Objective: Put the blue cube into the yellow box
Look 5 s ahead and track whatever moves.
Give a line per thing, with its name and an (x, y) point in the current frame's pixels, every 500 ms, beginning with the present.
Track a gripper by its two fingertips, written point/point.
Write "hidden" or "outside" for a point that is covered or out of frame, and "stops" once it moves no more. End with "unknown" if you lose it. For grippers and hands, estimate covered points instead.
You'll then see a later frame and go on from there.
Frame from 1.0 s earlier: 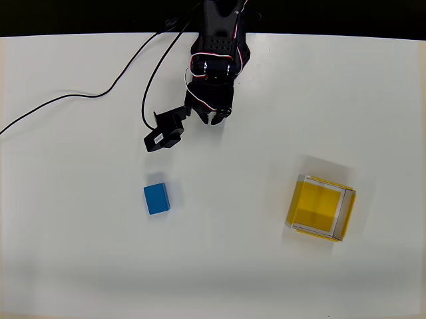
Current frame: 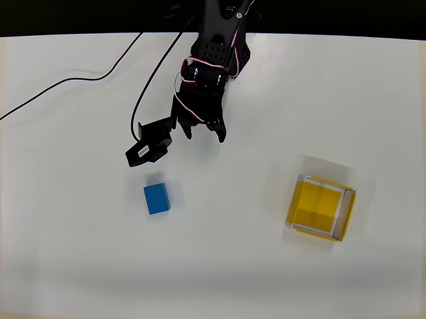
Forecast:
blue cube: (157, 199) (157, 199) (157, 199) (157, 199) (157, 199) (166, 202) (187, 212) (208, 221) (281, 212) (315, 205) (321, 210)
gripper: (191, 139)/(217, 143) (142, 168)/(180, 174) (120, 193)/(158, 199) (135, 202)/(172, 207) (137, 201)/(173, 205) (140, 206)/(162, 208) (152, 206)/(169, 209) (193, 233)/(213, 233) (270, 233)/(291, 227) (315, 223)/(333, 213) (317, 230)/(335, 221)

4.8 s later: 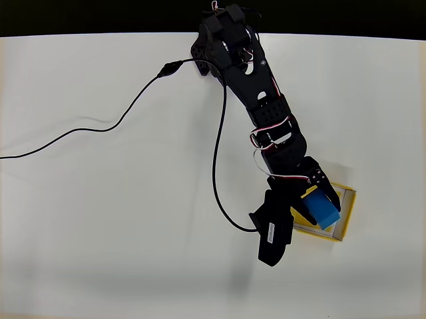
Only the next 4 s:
blue cube: (321, 208) (322, 214) (324, 199) stops
gripper: (318, 226)/(336, 217) (319, 230)/(337, 221) (322, 231)/(349, 218) (289, 243)/(305, 238) (217, 203)/(221, 203) (202, 165)/(203, 165) (207, 128)/(207, 128) (208, 123)/(208, 123) (208, 123)/(208, 123)

